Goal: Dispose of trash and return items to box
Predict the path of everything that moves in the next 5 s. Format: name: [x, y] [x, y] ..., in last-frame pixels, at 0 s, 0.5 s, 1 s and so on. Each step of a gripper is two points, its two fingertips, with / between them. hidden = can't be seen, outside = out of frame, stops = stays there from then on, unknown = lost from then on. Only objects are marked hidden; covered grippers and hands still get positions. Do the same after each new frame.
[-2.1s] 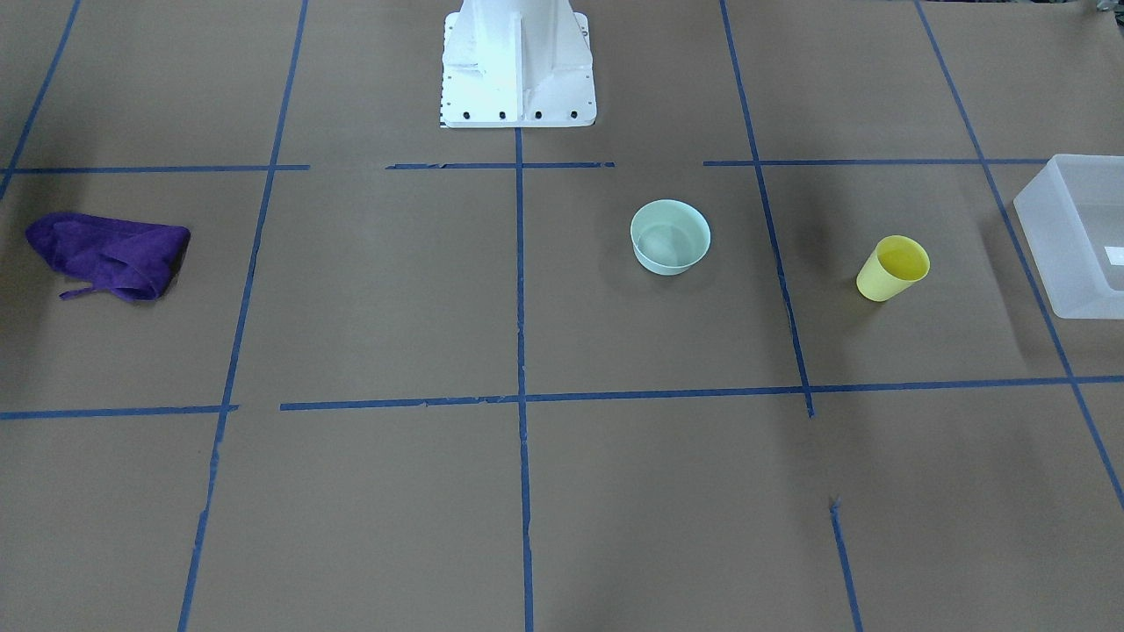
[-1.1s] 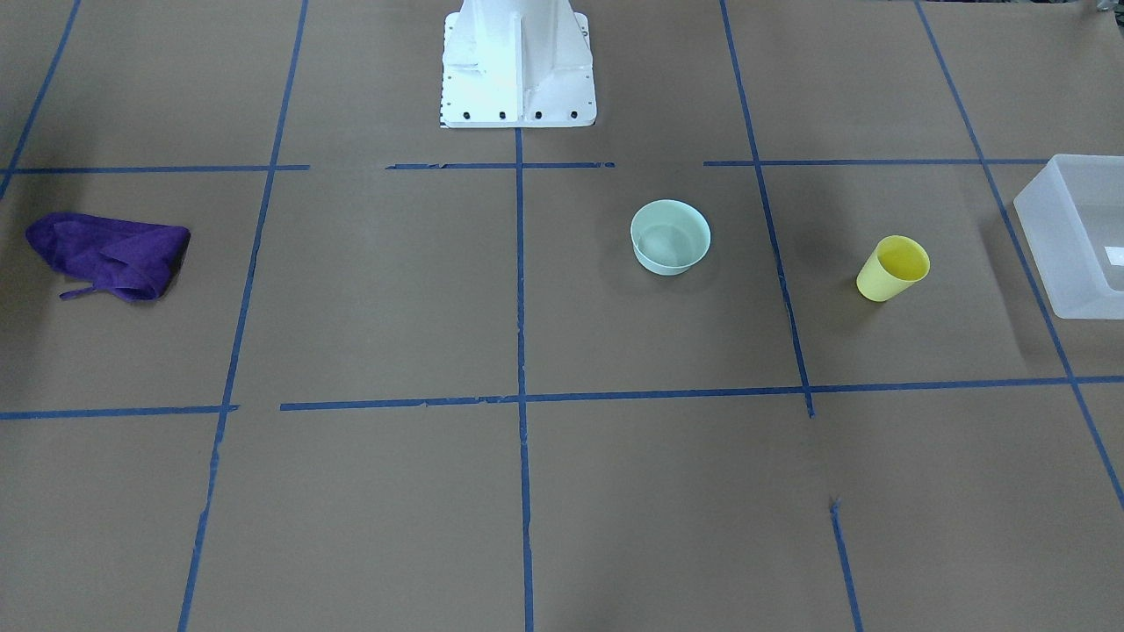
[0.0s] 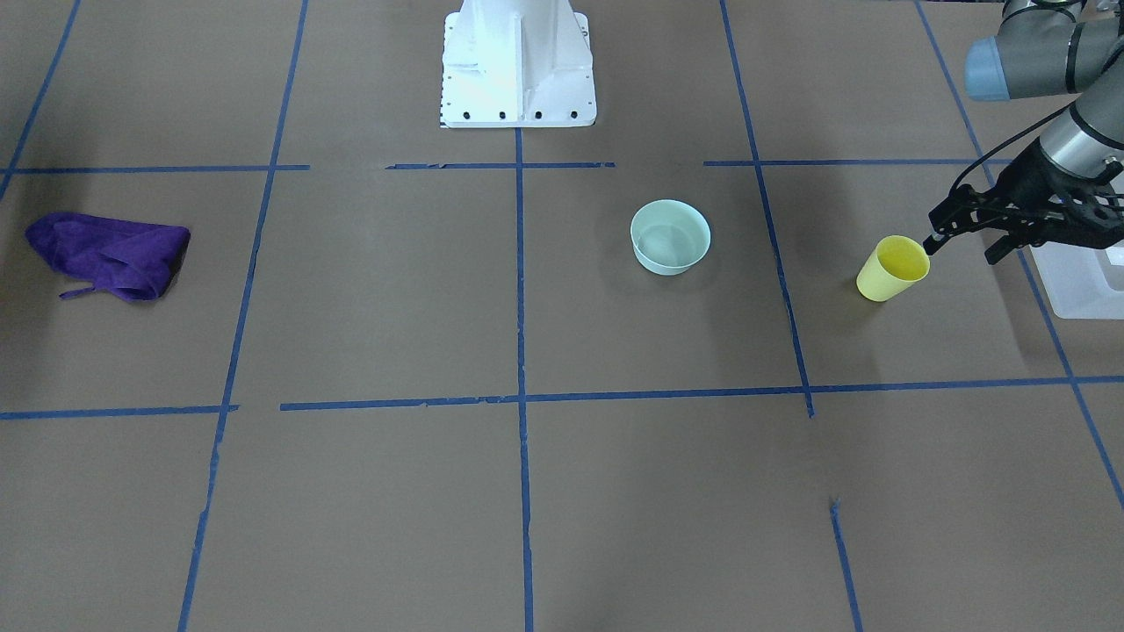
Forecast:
yellow cup: [892, 269] [892, 269] [892, 269] [895, 262] [902, 249] [911, 237] [980, 244] [1050, 251] [1119, 258] hidden hidden
robot's left gripper: [985, 261]/[927, 252] [954, 259]/[898, 254] [948, 269]/[893, 264] [924, 276]/[901, 273] [898, 258]/[896, 258] [932, 243]/[930, 243] [1003, 251]/[1001, 250] [1090, 256]/[1087, 256] outside outside outside
robot's right gripper: outside outside outside outside outside outside outside [101, 281]/[39, 279] [157, 272]/[96, 273] [175, 269]/[114, 270] [166, 271]/[128, 272]

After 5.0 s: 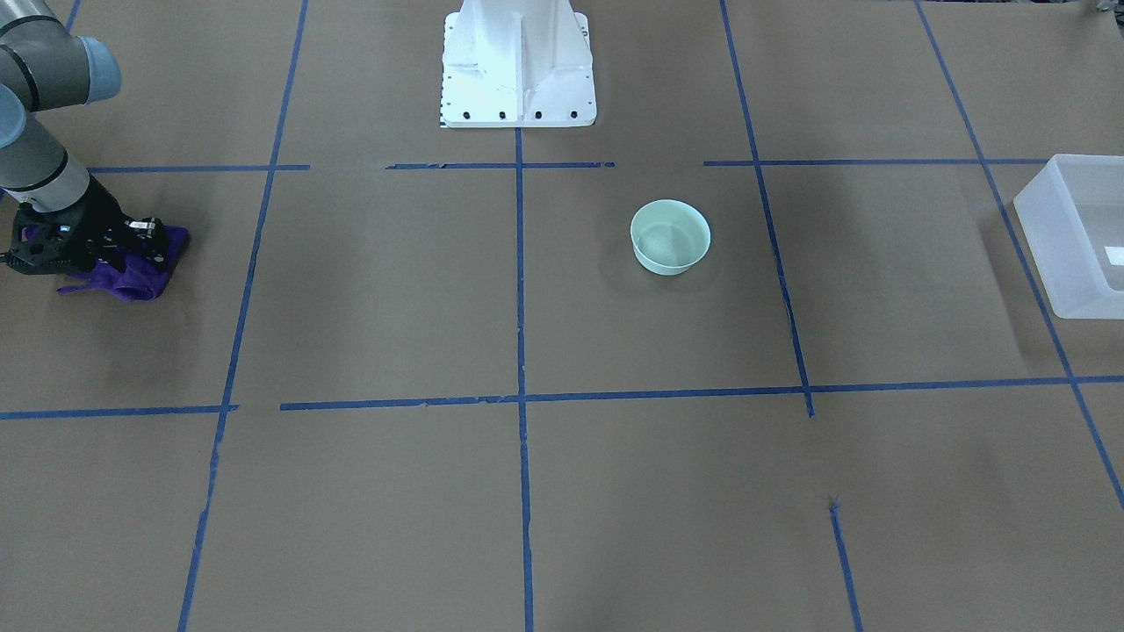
purple cloth: [111, 255] [109, 245] [106, 235] [88, 233] [54, 239] [21, 244] hidden hidden hidden hidden hidden
robot's left gripper: outside outside outside outside outside outside [1118, 233]/[1116, 233] outside/[1102, 229] outside/[1122, 208] outside outside/[1122, 197]
robot's right gripper: [168, 270]/[126, 272] [142, 268]/[140, 268] [99, 245]/[97, 245] [55, 202]/[53, 202] outside outside outside outside outside outside outside

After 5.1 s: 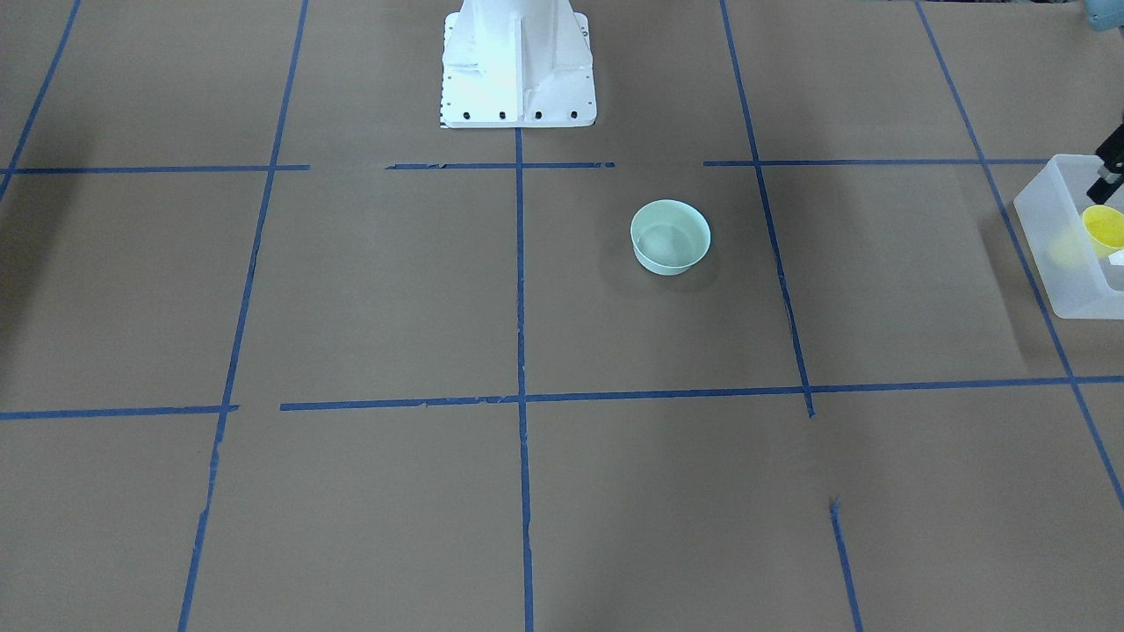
pale green bowl: [669, 237] [669, 237] [669, 237] [668, 238] [662, 241] [656, 243] [665, 236] [735, 237] [895, 256] [1055, 274] hidden
robot's left gripper: outside/[1091, 203] [976, 222]/[921, 214] [835, 224]/[786, 218] [763, 240]/[714, 238] [725, 239]/[677, 240] [695, 243]/[681, 243] [691, 235]/[690, 235] [738, 229]/[737, 229] [899, 252]/[897, 252] [1111, 275]/[1109, 275] outside

